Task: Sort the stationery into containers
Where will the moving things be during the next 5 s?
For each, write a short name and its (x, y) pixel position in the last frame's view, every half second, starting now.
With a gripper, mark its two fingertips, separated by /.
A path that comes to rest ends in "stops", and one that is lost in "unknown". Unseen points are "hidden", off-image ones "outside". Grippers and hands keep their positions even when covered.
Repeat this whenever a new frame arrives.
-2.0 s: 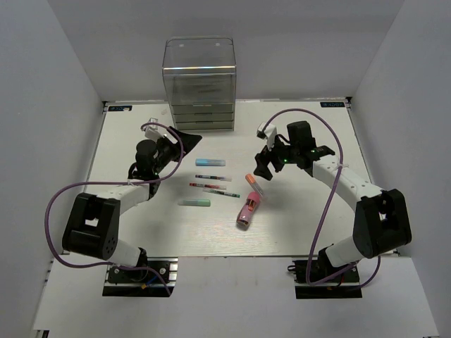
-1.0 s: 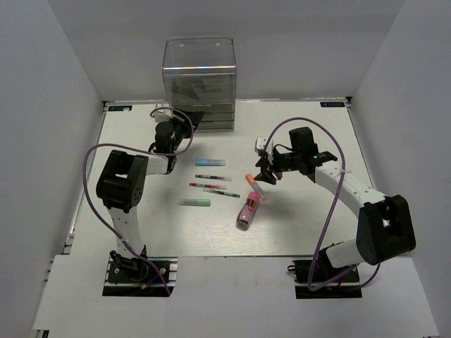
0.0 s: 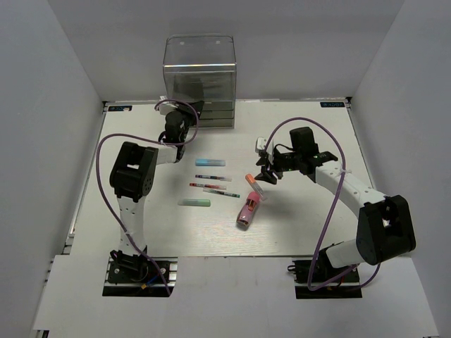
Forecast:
robot's left gripper: (201, 103)/(202, 101) (199, 110)/(199, 108) (196, 104)/(199, 100) (198, 104)/(202, 97) (197, 104)/(201, 98) (197, 114)/(201, 106) (196, 111)/(200, 104) (195, 110)/(197, 102) (193, 108)/(194, 103) stops
robot's right gripper: (255, 178)/(257, 164) (256, 182)/(257, 163) (260, 200)/(254, 179) stops

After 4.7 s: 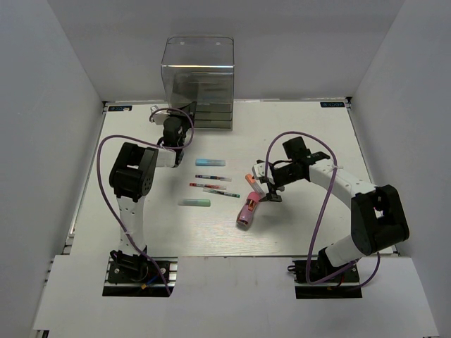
clear acrylic drawer organizer: (199, 83) (199, 85) (199, 86) (201, 86) (203, 84) (205, 82) (206, 80) stops
robot's left gripper: (194, 103)/(194, 102) (194, 106)/(194, 105) (196, 107)/(196, 106) (197, 108)/(198, 107) (199, 107)/(199, 106) (198, 101)/(199, 99) (198, 93)/(198, 92) (197, 87)/(197, 87) stops
robot's right gripper: (259, 200)/(254, 178) (260, 201)/(255, 179) (260, 201)/(255, 179) (259, 201)/(254, 179) (259, 201)/(254, 179) (259, 201)/(254, 179) (259, 201)/(253, 179) (260, 205)/(251, 183) (257, 211)/(244, 194) (258, 215)/(248, 206) (259, 214)/(251, 206)

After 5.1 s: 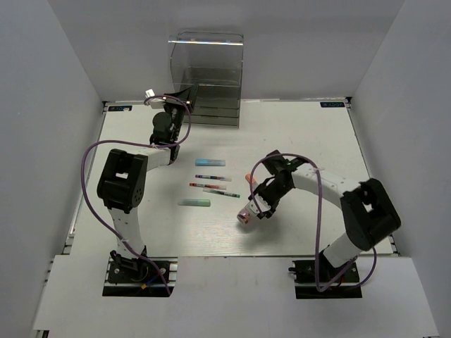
pink bottle-shaped pen case: (252, 208) (240, 170) (227, 132) (221, 107) (217, 100) (221, 89) stops
robot's right gripper: (259, 211)/(250, 203) (245, 173)/(242, 162) (229, 135)/(230, 123) (222, 111)/(226, 101) (219, 103)/(223, 94) (224, 91)/(228, 82) (224, 94)/(228, 85) stops

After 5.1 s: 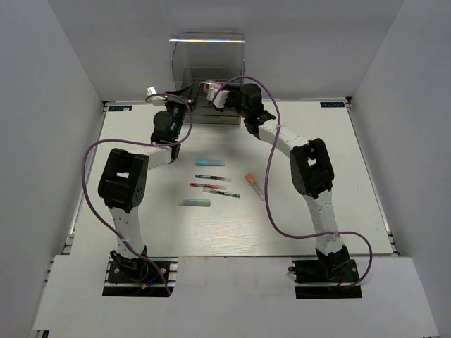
robot's left gripper: (199, 82)/(198, 82) (199, 82)/(199, 82) (200, 82)/(200, 82) (201, 85)/(201, 85) (202, 103)/(202, 98) (203, 117)/(204, 111) (209, 121)/(211, 114) (210, 116)/(212, 109) (211, 111)/(211, 110) (208, 118)/(208, 118) (208, 129)/(211, 123)
robot's right gripper: (223, 95)/(227, 85) (225, 94)/(229, 84) (225, 102)/(230, 87) (228, 120)/(230, 111) (235, 142)/(239, 127) (248, 143)/(251, 135) (256, 143)/(258, 139) (258, 144)/(260, 140) (259, 146)/(261, 142) (258, 152)/(261, 146) (257, 164)/(262, 153)

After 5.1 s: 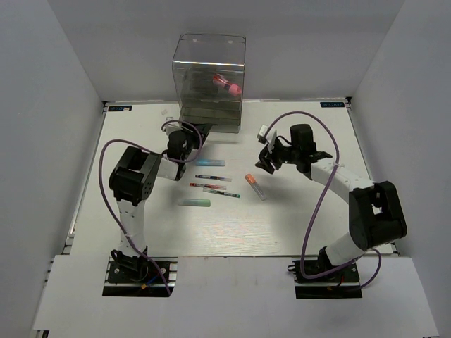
orange highlighter: (256, 187) (256, 187) (254, 178) (250, 164) (237, 138) (225, 115) (219, 117) stops
blue highlighter: (210, 163) (210, 163) (210, 163) (210, 163) (210, 163) (210, 163) (210, 163) (211, 161) (211, 161) (211, 165) (216, 138)
robot's left gripper: (208, 131)/(211, 123) (200, 139)/(207, 127) (186, 157)/(201, 144) (186, 163)/(199, 148) (194, 161)/(201, 141) (200, 160)/(205, 140) (202, 166)/(208, 147) (203, 166)/(208, 153) (202, 167)/(209, 154) (204, 166)/(208, 160) (210, 138)/(212, 131)
robot's right gripper: (256, 164)/(262, 152) (250, 181)/(255, 169) (252, 184)/(257, 177) (246, 165)/(247, 160) (223, 113)/(224, 107) (216, 110)/(219, 102) (223, 127)/(227, 115) (240, 145)/(246, 132) (246, 148)/(252, 136) (248, 153)/(254, 141) (249, 165)/(255, 151)

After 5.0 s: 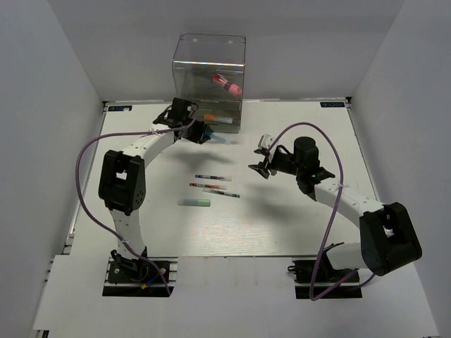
blue highlighter: (216, 138) (217, 117) (215, 122) stops
green highlighter: (195, 203) (195, 203) (195, 203) (195, 203) (195, 203) (195, 203) (197, 185) (202, 136) (206, 129) (210, 122) (211, 119)
robot's left gripper: (210, 137)/(212, 131) (209, 117)/(210, 110) (208, 116)/(210, 101) (196, 135)/(204, 116) (156, 171)/(168, 152) (147, 191)/(159, 171) (150, 193)/(161, 174) (158, 193)/(169, 175) (161, 191)/(171, 173) (163, 190)/(175, 172) (164, 189)/(176, 172)
robot's right gripper: (249, 165)/(255, 151) (250, 167)/(255, 153) (250, 173)/(255, 155) (237, 189)/(234, 171) (216, 213)/(211, 198) (205, 209)/(204, 199) (207, 190)/(207, 185) (215, 126)/(216, 121) (220, 123)/(222, 117) (222, 123)/(222, 122) (219, 133)/(219, 133)

